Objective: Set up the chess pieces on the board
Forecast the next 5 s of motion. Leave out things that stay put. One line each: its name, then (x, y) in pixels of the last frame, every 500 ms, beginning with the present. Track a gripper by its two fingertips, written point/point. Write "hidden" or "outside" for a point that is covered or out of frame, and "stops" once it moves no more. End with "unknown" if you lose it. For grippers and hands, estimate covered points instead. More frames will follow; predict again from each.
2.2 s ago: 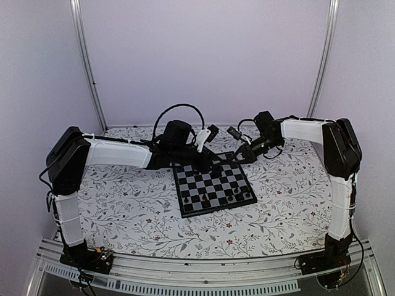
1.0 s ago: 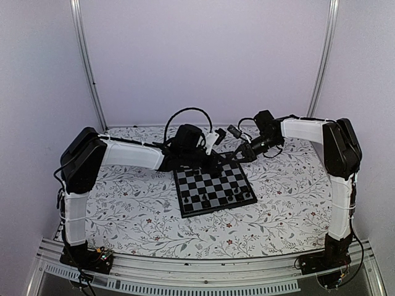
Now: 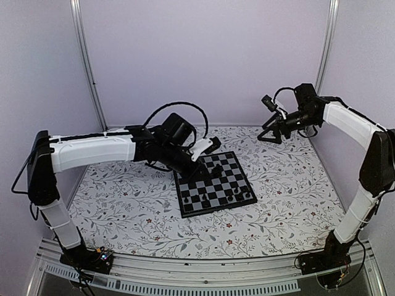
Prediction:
robot's left gripper: (208, 177)/(210, 179) (187, 205)/(189, 207) (186, 206)/(188, 208) (187, 206)/(189, 208) (185, 205)/(189, 210) (183, 182)/(190, 189) (183, 152)/(190, 156) (182, 163)/(190, 166) (185, 163)/(192, 166) stops
robot's right gripper: (258, 138)/(263, 128) (267, 142)/(275, 136) (265, 149)/(269, 144) (264, 151)/(268, 145) (264, 151)/(268, 146) (264, 153)/(268, 148) (251, 164)/(253, 158) (231, 165)/(232, 160) (226, 172)/(227, 168) (224, 173)/(225, 170) (221, 173)/(222, 171)

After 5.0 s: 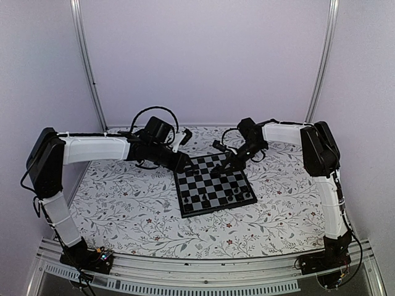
tall black chess piece: (215, 171) (215, 171) (215, 171) (215, 171) (215, 171) hidden hidden (210, 169) (214, 154) (214, 154) (217, 158)
robot's left gripper: (185, 164)/(193, 167) (186, 166)/(194, 169) (193, 170)/(201, 177) (199, 166)/(205, 176) (205, 163)/(210, 174) (209, 165)/(212, 173) (210, 168)/(211, 172) (209, 167)/(212, 171) (212, 158)/(215, 161) (217, 157)/(219, 159) (215, 156)/(219, 160)
robot's right gripper: (221, 173)/(222, 171) (221, 173)/(221, 172) (220, 167)/(221, 166) (221, 167)/(221, 167) (220, 168)/(220, 168) (220, 169)/(220, 169) (220, 170)/(220, 169) (229, 150)/(230, 145) (223, 150)/(223, 142) (217, 151)/(218, 144) (215, 151)/(215, 149)

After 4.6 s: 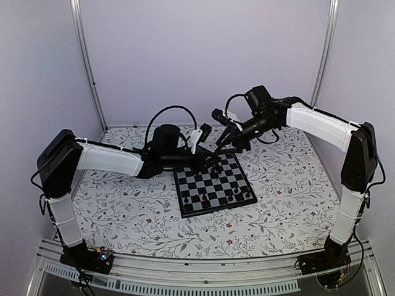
tall black chess piece: (214, 154) (217, 158) (221, 163) (221, 172) (219, 187) (220, 196) (222, 199) stops
robot's left gripper: (217, 157)/(219, 159) (215, 156)/(220, 160) (195, 142)/(203, 149) (168, 111)/(186, 122) (165, 120)/(183, 131) (163, 118)/(181, 129) (164, 119)/(181, 130) (167, 122)/(183, 134) (169, 123)/(185, 135) (170, 124)/(186, 136) (181, 137)/(192, 147)
robot's right gripper: (217, 152)/(217, 145) (215, 151)/(215, 150) (223, 158)/(223, 156) (227, 163)/(227, 162) (220, 186)/(220, 183) (217, 196)/(217, 193) (220, 202)/(220, 200) (223, 197)/(223, 195) (222, 196)/(222, 194) (222, 199)/(222, 193) (238, 170)/(239, 163)

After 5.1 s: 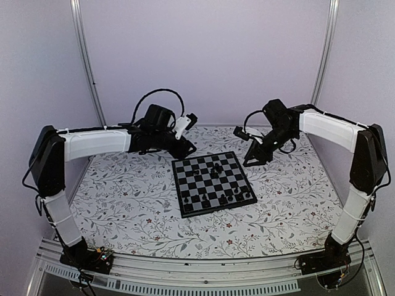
black chess pawn: (217, 175) (217, 175) (217, 175) (217, 175) (217, 175) (219, 179) (226, 186) (227, 188) (227, 188) (228, 189) (228, 192)
robot's left gripper: (185, 141)/(195, 150) (182, 149)/(194, 156) (169, 128)/(183, 136) (172, 128)/(185, 136) stops
robot's right gripper: (243, 166)/(245, 160) (232, 164)/(234, 159) (218, 171)/(220, 166) (218, 176)/(219, 172) (216, 175)/(217, 173) (218, 178)/(218, 177) (225, 186)/(226, 185) (226, 188)/(226, 187) (227, 188)/(227, 187) (227, 190)/(228, 188) (227, 192)/(228, 188)

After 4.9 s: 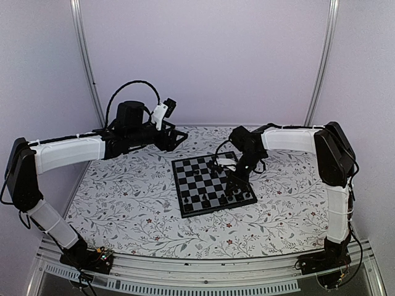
black chess pawn: (220, 169) (220, 169) (220, 169) (220, 169) (220, 169) (219, 178) (219, 187) (220, 190) stops
robot's right gripper: (227, 192)/(228, 188) (225, 172)/(227, 168) (220, 170)/(222, 166) (218, 171)/(220, 167) (219, 170)/(220, 169) (221, 176)/(222, 175) (219, 187)/(219, 185) (220, 191)/(220, 189) (220, 193)/(221, 189) (217, 176)/(218, 173) (221, 171)/(223, 164)

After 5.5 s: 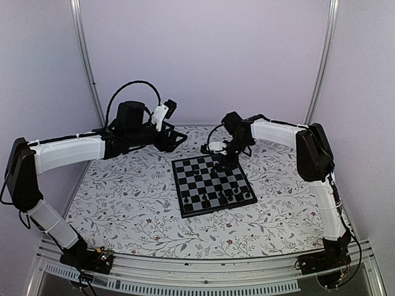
tall black chess piece: (217, 167) (217, 167) (218, 169) (218, 169) (222, 167) (223, 165) (221, 163) (219, 162) (219, 162) (217, 178) (215, 196)
robot's left gripper: (173, 128)/(186, 137) (174, 128)/(186, 137) (175, 129)/(187, 138) (175, 129)/(187, 138) (182, 141)/(193, 145) (199, 149)/(207, 147) (209, 161)/(215, 157) (217, 161)/(219, 159) (216, 162)/(217, 162) (216, 173)/(218, 174) (214, 195)/(216, 198)
robot's right gripper: (219, 172)/(219, 161) (218, 173)/(217, 163) (218, 176)/(217, 170) (217, 174)/(217, 171) (226, 173)/(227, 171) (222, 166)/(223, 165) (222, 163)/(222, 162) (222, 164)/(222, 163) (226, 164)/(227, 160) (244, 142)/(248, 131) (245, 147)/(250, 136)

